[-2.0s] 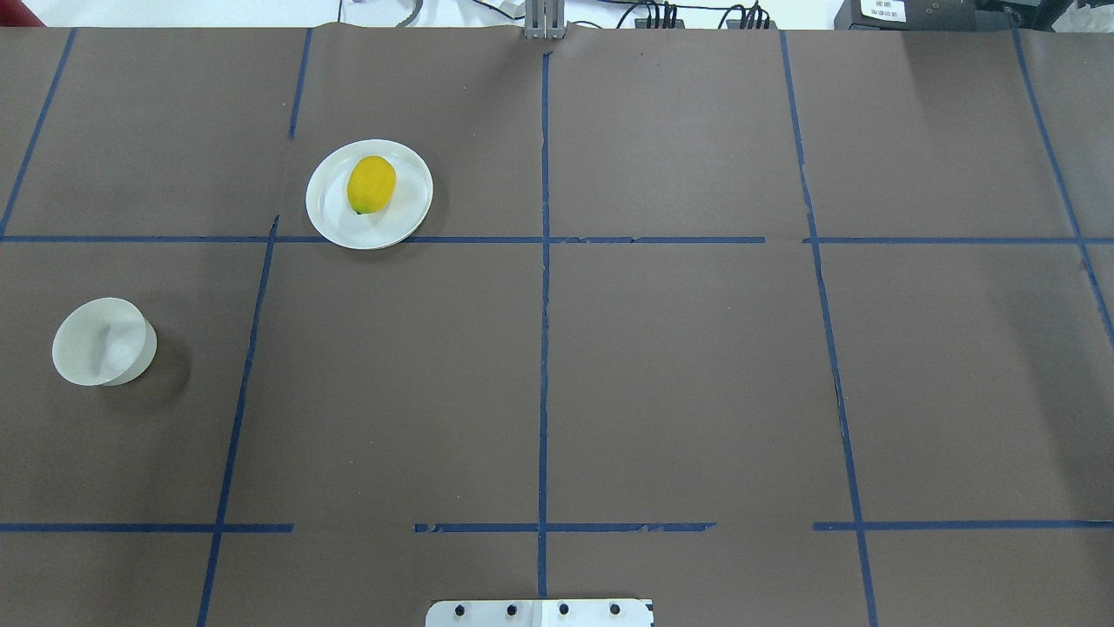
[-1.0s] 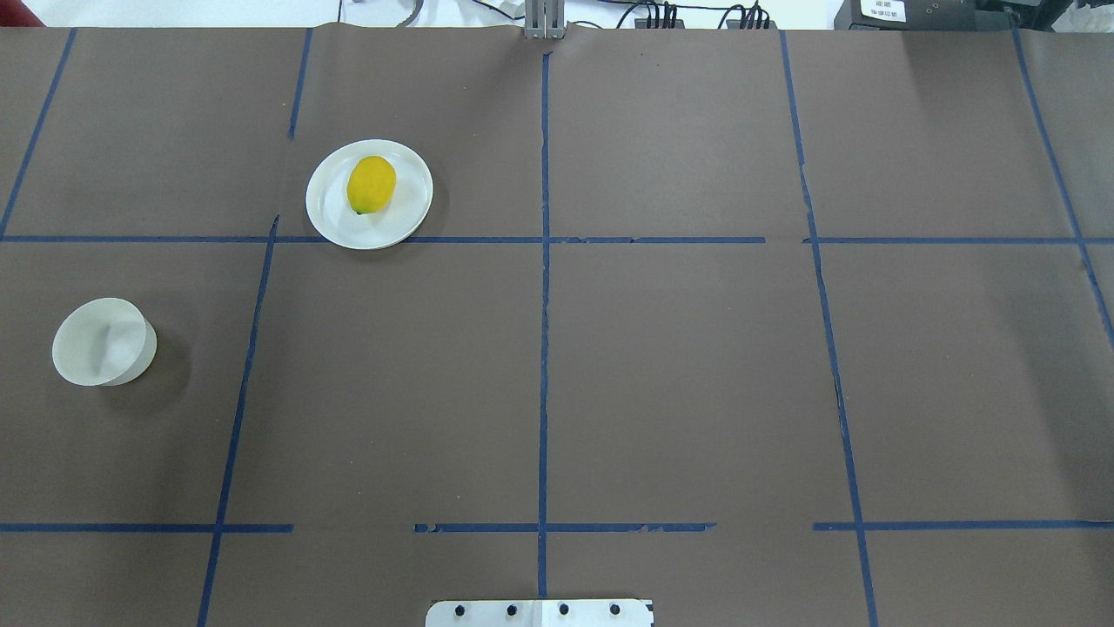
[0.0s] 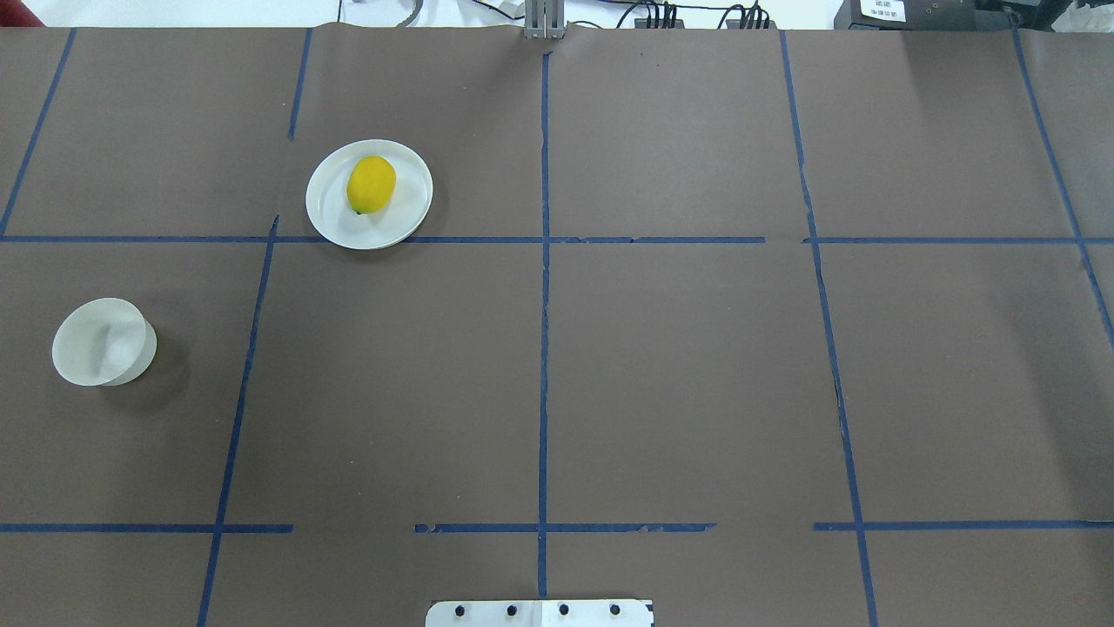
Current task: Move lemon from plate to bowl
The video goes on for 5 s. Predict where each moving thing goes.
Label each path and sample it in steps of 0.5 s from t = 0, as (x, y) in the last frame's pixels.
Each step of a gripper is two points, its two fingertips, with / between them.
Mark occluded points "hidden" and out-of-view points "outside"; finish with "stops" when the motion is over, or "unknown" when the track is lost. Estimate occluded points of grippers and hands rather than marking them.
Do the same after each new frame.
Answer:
yellow lemon: (371, 185) (371, 185) (371, 185) (371, 185) (371, 185) (371, 183) (372, 172) (328, 174) (206, 251) (106, 338) (95, 348)
black robot gripper: outside (271, 165)/(305, 188) (306, 158)/(342, 179) (346, 154)/(385, 173) (353, 168)/(394, 187) (357, 180)/(398, 199) (355, 167)/(397, 185) (314, 167)/(355, 188) (197, 240)/(235, 264) (97, 324)/(137, 349) (88, 334)/(128, 358)

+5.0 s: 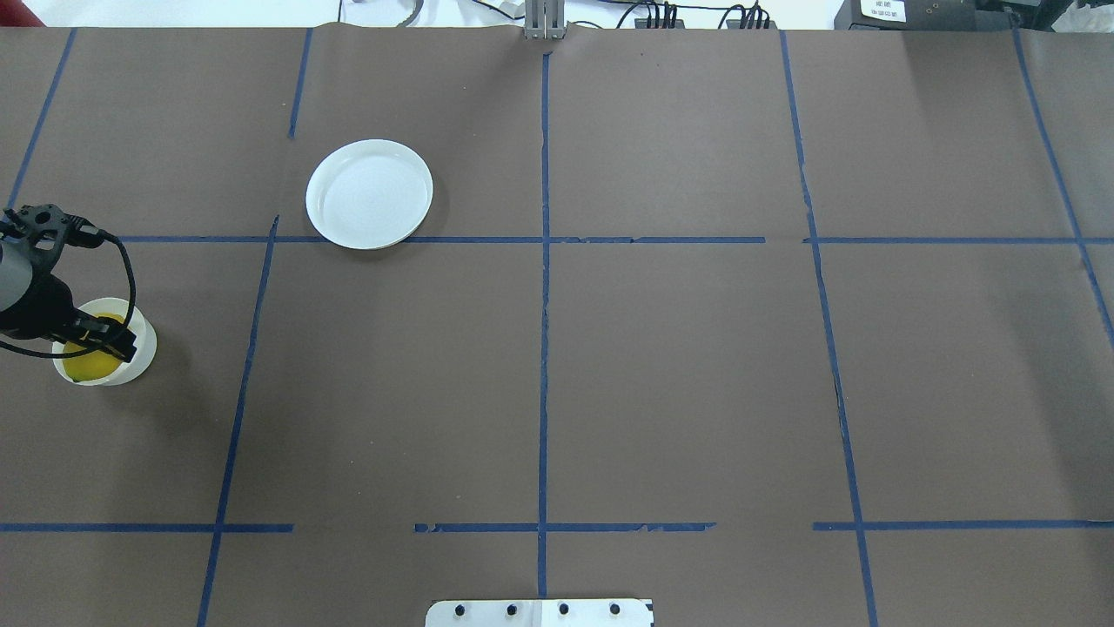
black robot gripper: (87, 334)/(127, 359) (81, 339)/(120, 364) (79, 339)/(117, 363) (77, 331)/(116, 356) (79, 321)/(119, 345) (52, 284)/(92, 308) outside outside outside outside outside

